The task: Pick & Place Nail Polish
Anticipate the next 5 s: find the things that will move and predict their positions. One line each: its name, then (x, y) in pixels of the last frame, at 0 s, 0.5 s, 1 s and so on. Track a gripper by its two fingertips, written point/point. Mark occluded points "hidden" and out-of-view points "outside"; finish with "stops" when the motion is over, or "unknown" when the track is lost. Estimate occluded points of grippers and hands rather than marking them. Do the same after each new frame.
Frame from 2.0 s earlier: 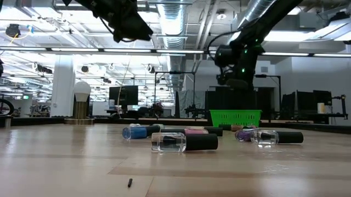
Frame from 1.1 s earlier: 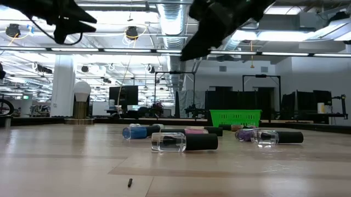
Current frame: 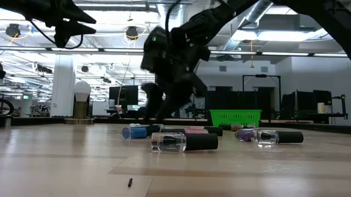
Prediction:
pale nail polish bottle with black cap: (154, 127) (157, 127) (165, 127) (184, 104) (209, 65) (234, 91) (236, 112) hidden hidden hidden hidden
robot's left gripper: (96, 32)/(96, 23) (96, 32)/(96, 23) (96, 32)/(96, 23) (96, 32)/(96, 23) (96, 31)/(96, 23) (96, 32)/(96, 23) (96, 32)/(96, 24) (96, 32)/(96, 24) (96, 32)/(96, 24) (96, 32)/(96, 23) (85, 16)/(83, 7)
robot's right gripper: (157, 123)/(146, 121) (162, 131)/(154, 130) (162, 132)/(158, 132) (167, 93)/(165, 95) (208, 65)/(207, 67) (230, 93)/(231, 95) (234, 116)/(235, 117) (238, 121)/(238, 121) (218, 94)/(221, 97) (182, 63)/(189, 67) (143, 83)/(157, 90)

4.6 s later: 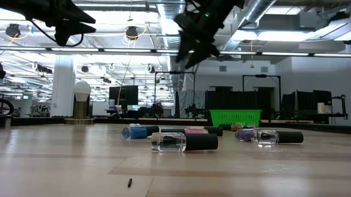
robot's left gripper: (96, 31)/(96, 23) (83, 14)/(80, 6) (82, 43)/(79, 34) (85, 59)/(80, 50) (93, 52)/(89, 45) (94, 55)/(90, 48) (94, 52)/(90, 44) (94, 39)/(90, 30) (94, 36)/(90, 28) (93, 37)/(89, 28) (93, 50)/(90, 42)
robot's right gripper: (175, 62)/(183, 68) (136, 89)/(151, 94) (122, 110)/(141, 113) (126, 109)/(145, 112) (131, 112)/(152, 114) (120, 103)/(140, 110) (109, 86)/(126, 95) (125, 92)/(146, 99) (125, 92)/(144, 98) (126, 93)/(147, 99) (127, 100)/(148, 105)

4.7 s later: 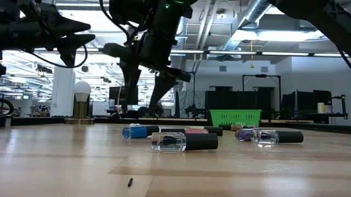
robot's left gripper: (94, 37)/(90, 28) (92, 50)/(88, 41) (92, 50)/(88, 42) (92, 50)/(88, 42) (92, 50)/(88, 42) (92, 50)/(88, 42) (91, 49)/(87, 41) (92, 50)/(88, 42) (93, 33)/(88, 22) (90, 7)/outside outside
robot's right gripper: (129, 101)/(150, 106) (127, 100)/(148, 105) (125, 111)/(147, 115) (127, 135)/(149, 135) (139, 136)/(145, 136) (137, 111)/(139, 111) (113, 53)/(119, 57) outside outside outside outside

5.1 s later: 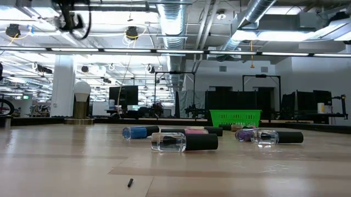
robot's left gripper: outside (23, 64)/(23, 64) outside outside outside outside outside outside outside/(7, 92) outside outside

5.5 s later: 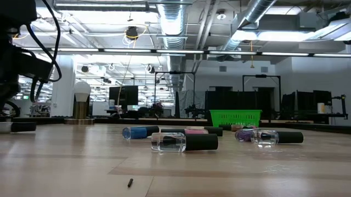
white nail polish bottle with black cap: (12, 127) (67, 126) (65, 127) (70, 127) (72, 127) (76, 127) (77, 127) (75, 126) (77, 126) hidden hidden
robot's left gripper: outside (29, 99)/(29, 98) (53, 89)/(48, 84) (69, 115)/(66, 111) (75, 116)/(53, 118) (79, 109)/(71, 102) (72, 124)/(83, 121) (66, 134)/(75, 136) (69, 133)/(73, 133) (98, 79)/(101, 72) outside

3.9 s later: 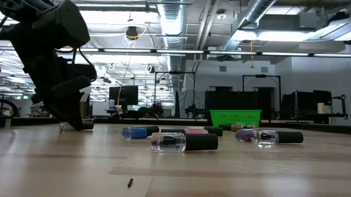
robot's left gripper: (68, 135)/(72, 135) (88, 96)/(91, 91) (119, 3)/outside outside outside outside outside outside outside outside outside

